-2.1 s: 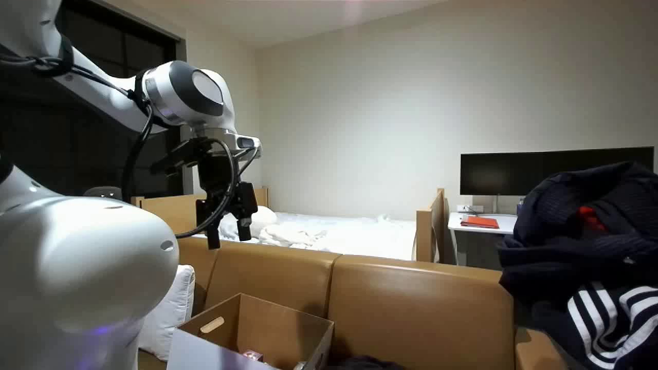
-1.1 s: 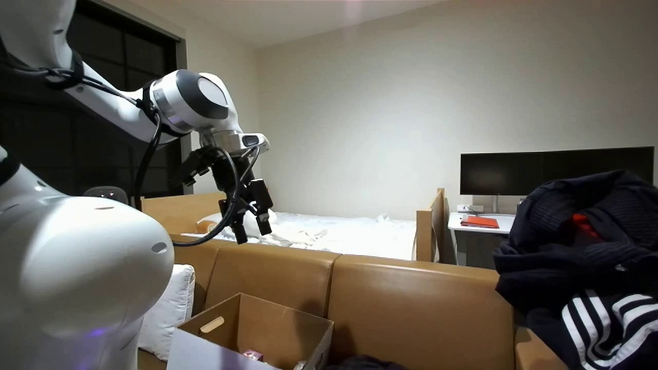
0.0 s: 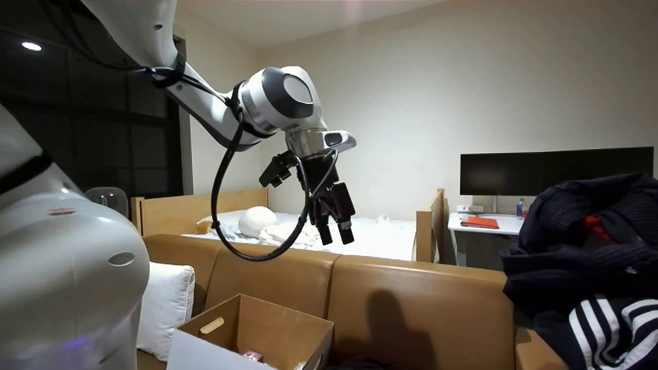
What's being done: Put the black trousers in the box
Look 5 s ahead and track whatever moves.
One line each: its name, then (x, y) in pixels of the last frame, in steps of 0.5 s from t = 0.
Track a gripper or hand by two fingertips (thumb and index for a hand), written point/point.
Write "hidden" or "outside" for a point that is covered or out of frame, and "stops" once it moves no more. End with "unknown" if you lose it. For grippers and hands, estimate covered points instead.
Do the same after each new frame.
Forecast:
black trousers with white stripes: (589, 273) (554, 259) (518, 244) (507, 231) (505, 234) (496, 249) (488, 263) (396, 276) (317, 277) (261, 268) (266, 285)
human hand: outside outside (576, 190)/(555, 231) (583, 184)/(560, 225) (579, 182)/(563, 228) (561, 185)/(563, 242) (544, 188)/(563, 255) outside outside outside outside
gripper: (349, 242)/(330, 244) (400, 223)/(375, 223) (455, 182)/(420, 187) (467, 162)/(431, 171) (454, 191)/(423, 197) (441, 203)/(427, 205) (424, 202)/(423, 203) (389, 180)/(388, 181) (322, 119)/(321, 120) (273, 121)/(272, 122) (278, 155)/(277, 156)

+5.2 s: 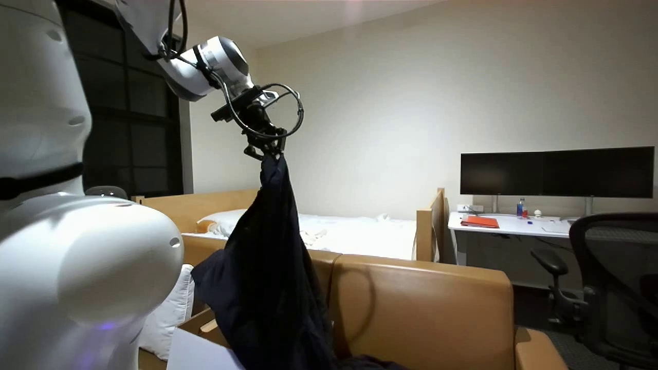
black trousers with white stripes: (269, 293) (267, 313) (265, 334) (267, 342) (268, 349) (269, 355) (269, 354) (269, 353) (269, 354) (273, 354) (294, 347)
gripper: (281, 169)/(280, 170) (269, 211)/(268, 212) (255, 258)/(254, 259) (276, 280)/(275, 281) (271, 331)/(270, 332) (260, 358)/(259, 358) (266, 346)/(265, 346) (276, 329)/(264, 332) (291, 300)/(266, 306) (309, 274)/(280, 281) (314, 285)/(284, 290)

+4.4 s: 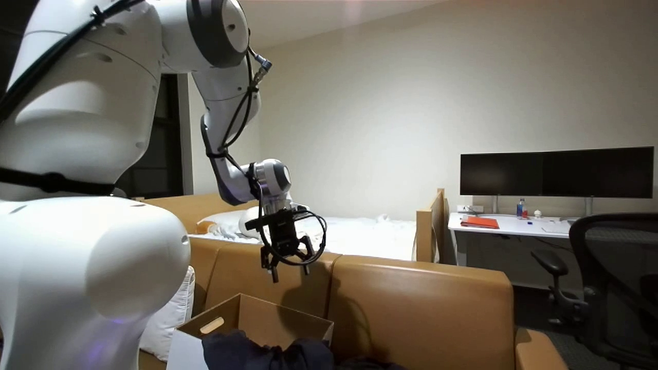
black trousers with white stripes: (269, 356) (290, 348) (311, 341) (327, 336) (321, 341) (299, 352) (283, 356) (284, 356) (288, 355) (292, 352) (310, 340)
human hand: outside outside outside (401, 242)/(418, 248) (398, 263)/(413, 267) (378, 312)/(386, 320) (366, 326)/(366, 342) (369, 317)/(368, 334) (374, 307)/(368, 325) (389, 298)/(370, 318) outside
gripper: (306, 275)/(278, 282) (314, 282)/(283, 288) (316, 291)/(285, 295) (324, 297)/(294, 295) (338, 308)/(310, 301) (354, 340)/(328, 326) outside/(324, 352) (354, 364)/(331, 347) (348, 361)/(336, 351) (341, 350)/(338, 347) (341, 298)/(338, 297)

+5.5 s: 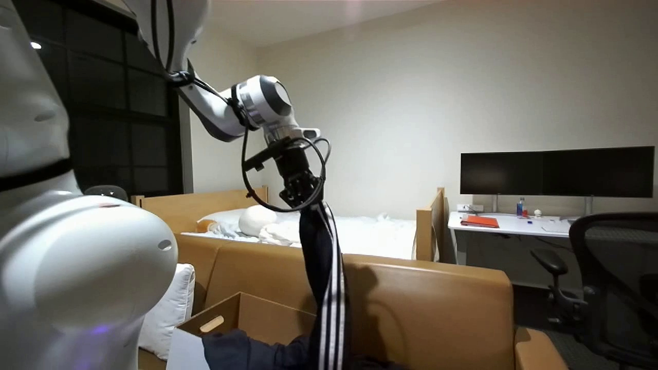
black trousers with white stripes: (303, 319) (273, 301) (262, 314) (266, 338) (269, 354) stops
gripper: (315, 222)/(311, 223) (253, 184)/(250, 185) (235, 204)/(232, 206) (259, 270)/(256, 271) (274, 347)/(270, 347) (275, 352)/(271, 353) (268, 343)/(264, 344) (268, 349)/(264, 350) (274, 342)/(270, 343) (274, 342)/(271, 343) (277, 339)/(264, 342)

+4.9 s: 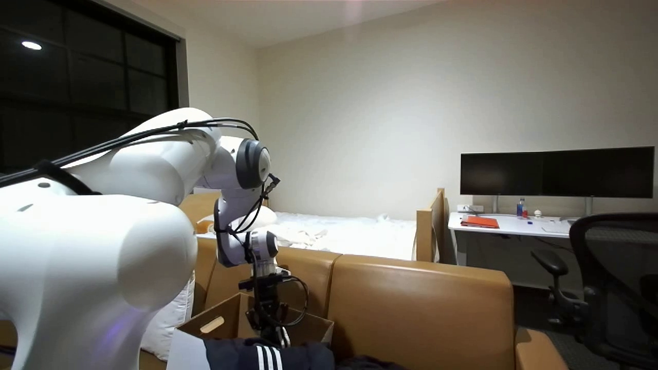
black trousers with white stripes: (269, 356) (298, 345) (327, 334) (316, 335) (300, 344) (287, 351) (277, 356) (291, 353) (305, 350) (303, 345) (296, 347)
human hand: outside outside (431, 257)/(440, 263) (403, 253)/(414, 259) (378, 270)/(387, 274) (370, 298)/(371, 307) (363, 321)/(359, 334) (370, 316)/(372, 328) (377, 311)/(385, 322) (363, 307)/(356, 326) (350, 321)/(341, 337)
gripper: (276, 341)/(265, 343) (285, 310)/(262, 316) (291, 262)/(266, 272) (304, 250)/(279, 258) (326, 261)/(299, 266) (344, 273)/(317, 273) (350, 287)/(326, 281) (353, 290)/(329, 283) (353, 293)/(329, 286) (352, 303)/(329, 295) (351, 319)/(329, 308)

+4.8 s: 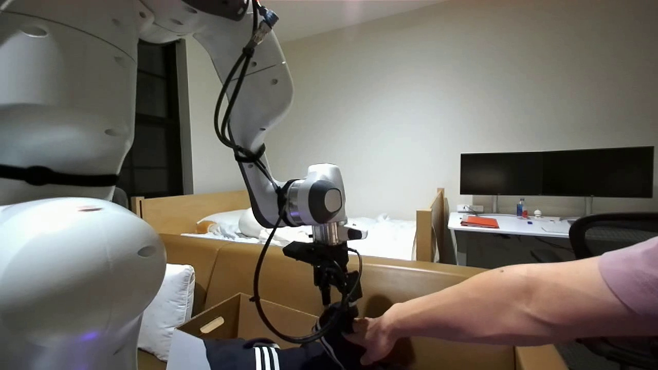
black trousers with white stripes: (298, 347) (293, 346) (292, 345) (292, 335) (285, 319) (278, 319) (279, 334) (278, 345) (277, 347) stops
gripper: (350, 316)/(328, 305) (351, 319)/(334, 310) (348, 314)/(342, 311) (334, 278)/(332, 278) (291, 214)/(289, 215) (263, 223)/(262, 224) (273, 273)/(271, 273) (283, 303)/(282, 303) (284, 313)/(283, 313) (287, 317)/(276, 318) (291, 286)/(271, 288)

